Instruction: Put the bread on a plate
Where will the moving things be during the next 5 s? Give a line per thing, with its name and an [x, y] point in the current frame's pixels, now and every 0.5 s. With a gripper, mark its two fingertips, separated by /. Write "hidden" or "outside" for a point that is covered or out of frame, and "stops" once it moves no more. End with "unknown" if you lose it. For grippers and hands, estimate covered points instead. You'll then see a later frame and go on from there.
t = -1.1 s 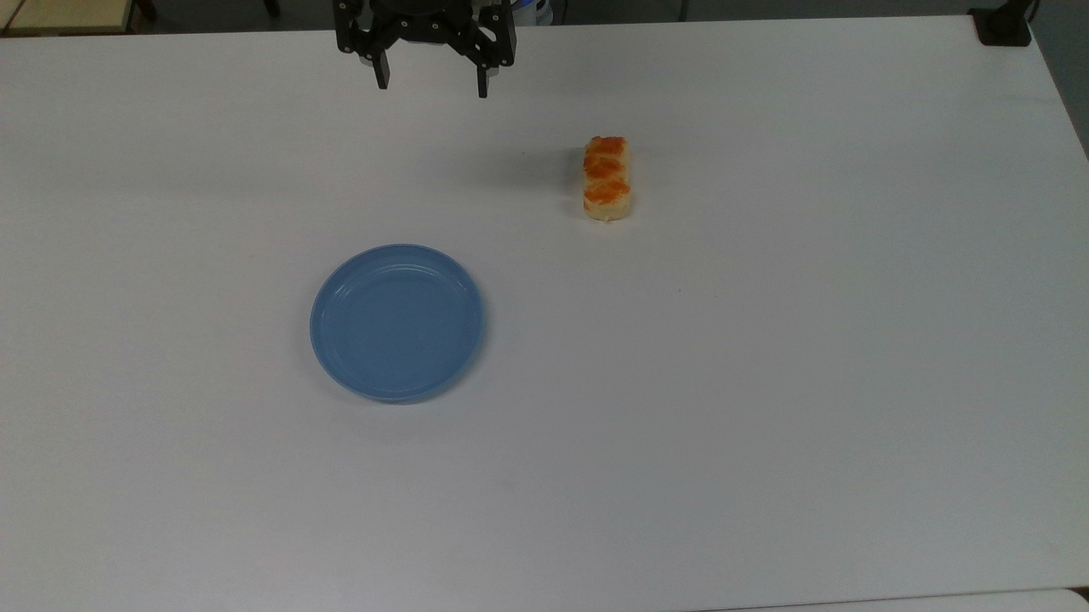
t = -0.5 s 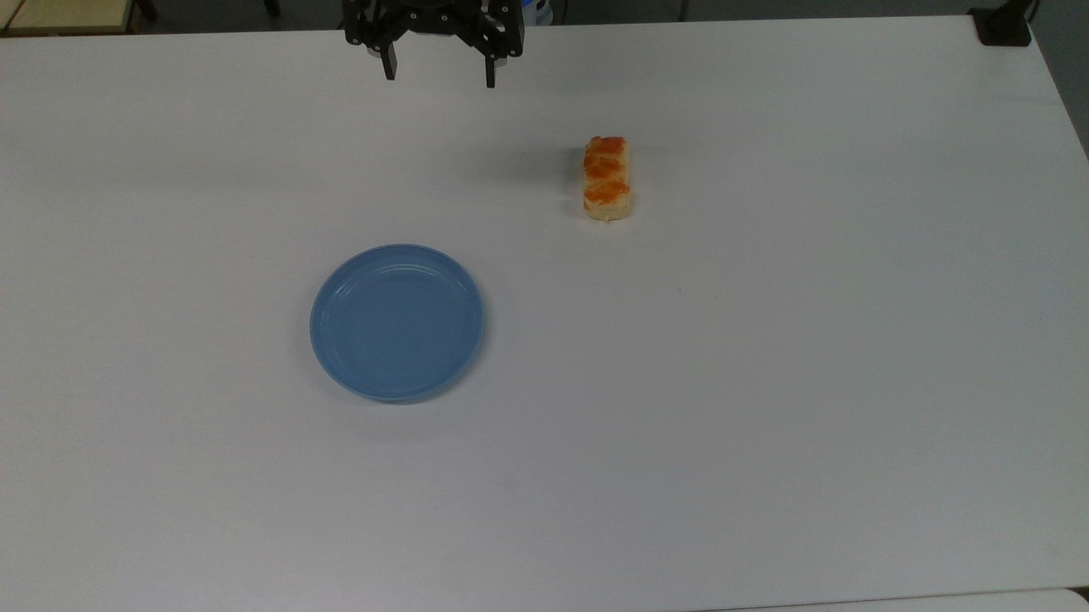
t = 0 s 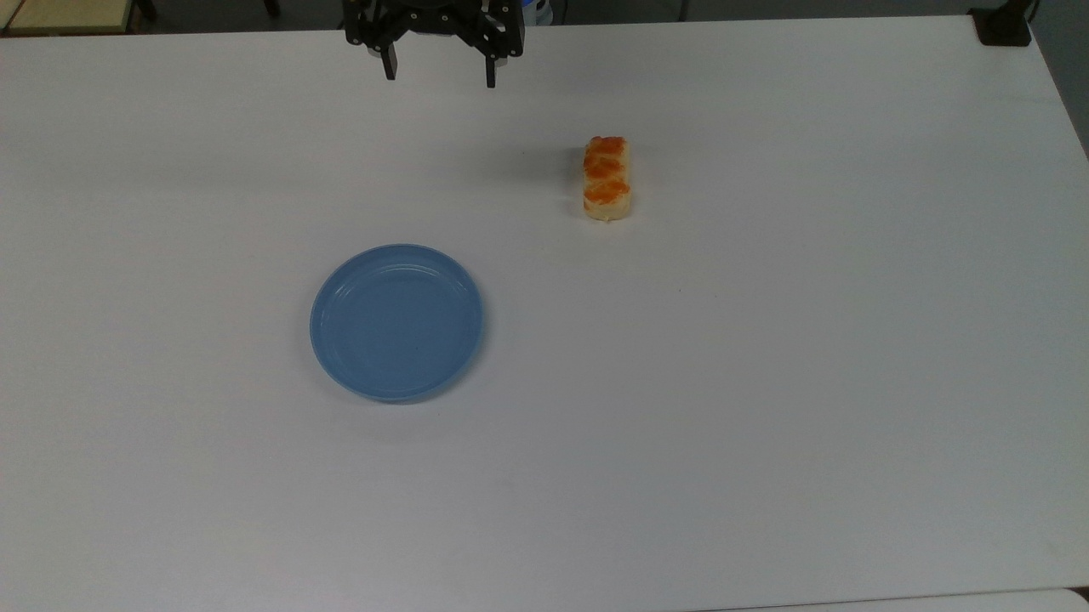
golden bread roll: [607, 179] [607, 179] [607, 179] [607, 179] [609, 179] [602, 185] [537, 211] [413, 263] [404, 318] [402, 332] [402, 332]
black two-finger gripper: [391, 78]/[490, 87] [458, 93]/[551, 99] [525, 124]/[612, 131] [563, 161]/[643, 170] [582, 182]/[646, 189] [582, 188]/[626, 195] [516, 213]/[561, 220] [387, 267]/[440, 274] [364, 322]/[436, 334] [355, 275]/[443, 293] [359, 144]/[456, 164]

